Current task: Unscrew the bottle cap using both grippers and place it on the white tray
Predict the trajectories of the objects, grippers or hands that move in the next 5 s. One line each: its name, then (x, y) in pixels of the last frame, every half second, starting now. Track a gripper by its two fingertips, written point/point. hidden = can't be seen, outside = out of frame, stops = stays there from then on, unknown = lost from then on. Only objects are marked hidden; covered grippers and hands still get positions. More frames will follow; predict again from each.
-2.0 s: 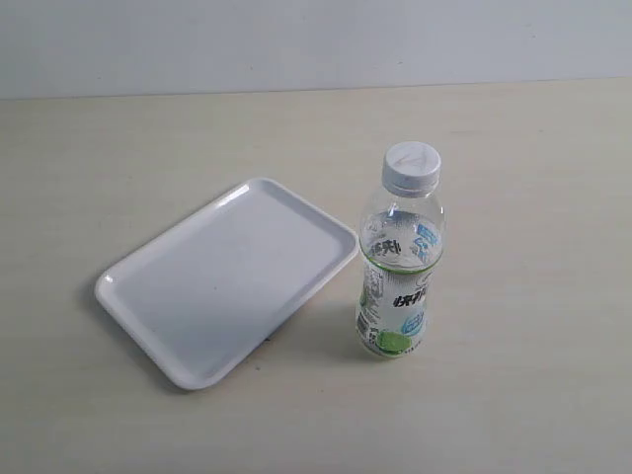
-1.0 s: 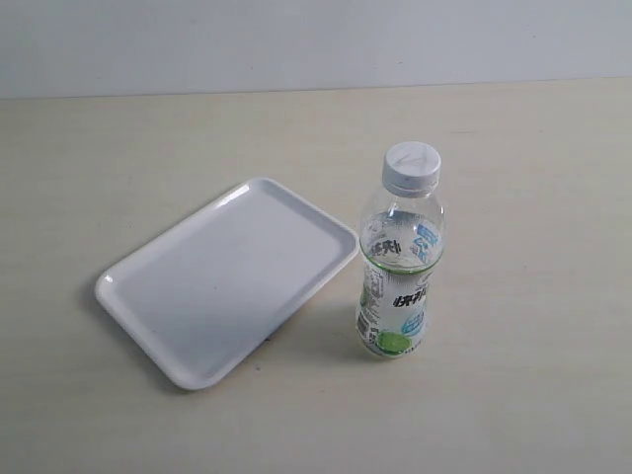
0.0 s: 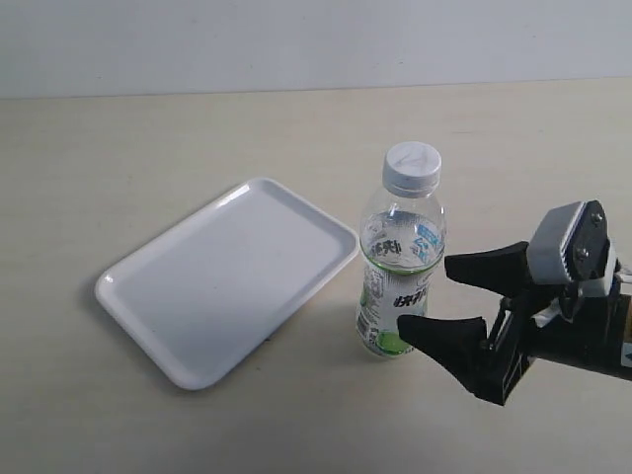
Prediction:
robot's left gripper: outside outside outside outside outside outside (313, 58)/(364, 74) (386, 89)/(443, 136) (390, 107)/(446, 150) (386, 117)/(442, 160) (384, 116)/(444, 154)
robot's right gripper: (396, 321)/(438, 267) (360, 308)/(394, 250) (355, 296)/(379, 257) stops

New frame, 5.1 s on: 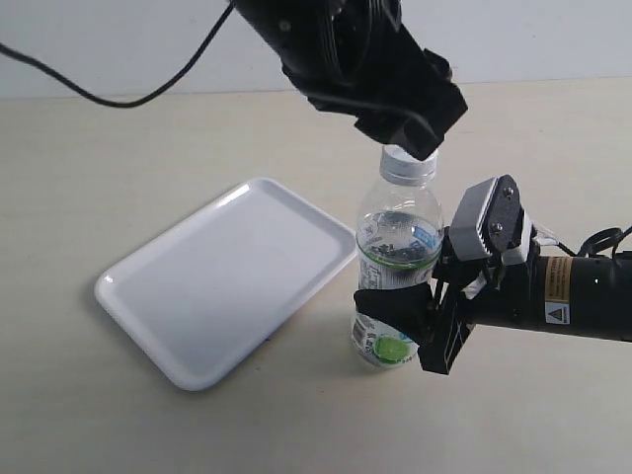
robot's left gripper: (375, 104)/(435, 142) (396, 118)/(454, 152) (401, 103)/(464, 135) (389, 128)/(449, 162) (379, 139)/(436, 175) (389, 139)/(431, 166) (391, 142)/(436, 166) (386, 151)/(443, 164) (383, 171)/(448, 159) (369, 192)/(506, 186) (429, 2)/(520, 85)

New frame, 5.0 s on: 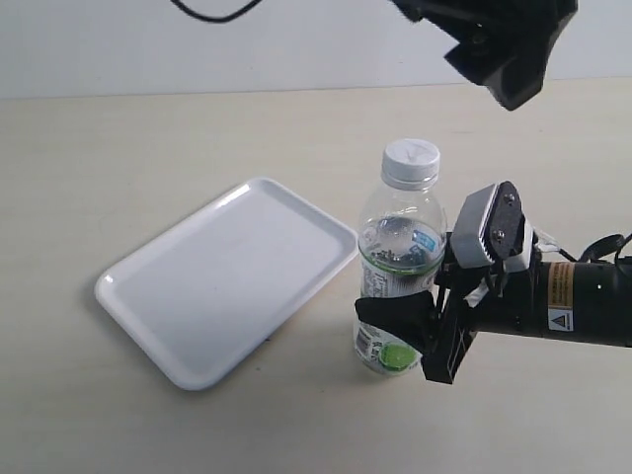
white bottle cap: (411, 161) (396, 191) (392, 196) (393, 193) stops
robot's left gripper: (429, 2)/(520, 85) outside/(428, 117) (387, 42)/(378, 181) (399, 71)/(367, 211) (421, 123)/(365, 232) (420, 138)/(370, 217) (415, 153)/(378, 209) (412, 153)/(377, 207) (402, 159)/(400, 218) (380, 174)/(428, 214) (371, 187)/(438, 202)
robot's right gripper: (354, 308)/(377, 266) (356, 319)/(372, 266) stops

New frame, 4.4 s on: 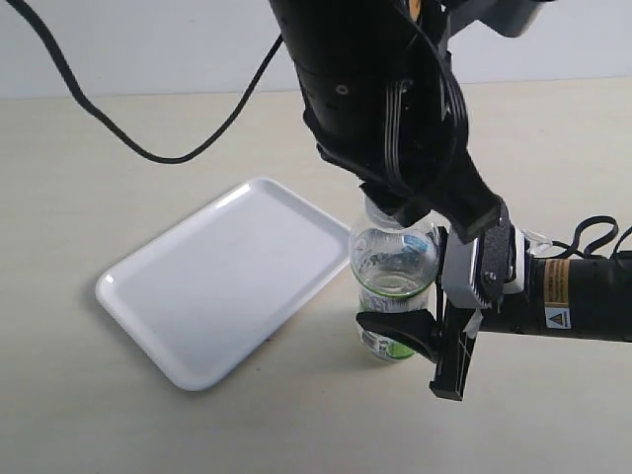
robot's left gripper: (383, 171)/(425, 216) (372, 185)/(437, 203) (363, 194)/(463, 211) (355, 162)/(455, 227) (404, 115)/(349, 218) (421, 144)/(360, 211) (444, 132)/(382, 202) (439, 166)/(391, 219) (437, 167)/(390, 220) (434, 154)/(381, 215) (429, 154)/(385, 206)

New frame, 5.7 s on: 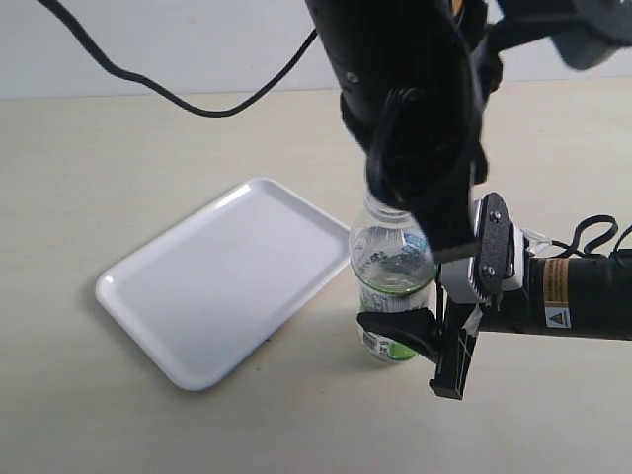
clear plastic drink bottle: (394, 269) (396, 264) (398, 260) (399, 258) (400, 256) (400, 256) (400, 256) (400, 256) (408, 243) (417, 228) (414, 235)
white bottle cap: hidden hidden (264, 70) (250, 166) (237, 263) stops
robot's left gripper: (425, 144)/(444, 205) (412, 42)/(468, 77) (257, 54)/(300, 83) (235, 190)/(267, 212) (236, 248)/(266, 268) (239, 246)/(270, 267) (228, 234)/(281, 271) (258, 180)/(275, 190) (206, 140)/(207, 141) (153, 125)/(154, 126) (155, 126)/(155, 127)
robot's right gripper: (360, 324)/(374, 269) (360, 322)/(376, 270) (361, 312)/(381, 263) (362, 308)/(383, 261) (362, 306)/(383, 261) (362, 306)/(383, 261) (362, 306)/(383, 261) (361, 305)/(384, 261) (364, 292)/(389, 252) (372, 273)/(402, 237) (368, 296)/(403, 246)

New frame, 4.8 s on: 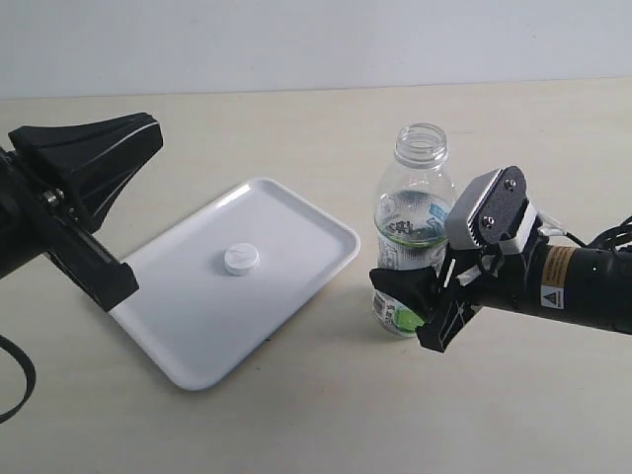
robot's left gripper: (155, 126)/(155, 127) (155, 126)/(155, 127) (165, 136)/(166, 136) stops
robot's right gripper: (370, 280)/(398, 241) (370, 306)/(413, 253) (395, 329)/(442, 282) (441, 359)/(442, 359) (449, 315)/(449, 315) (538, 221)/(539, 221) outside outside outside outside outside

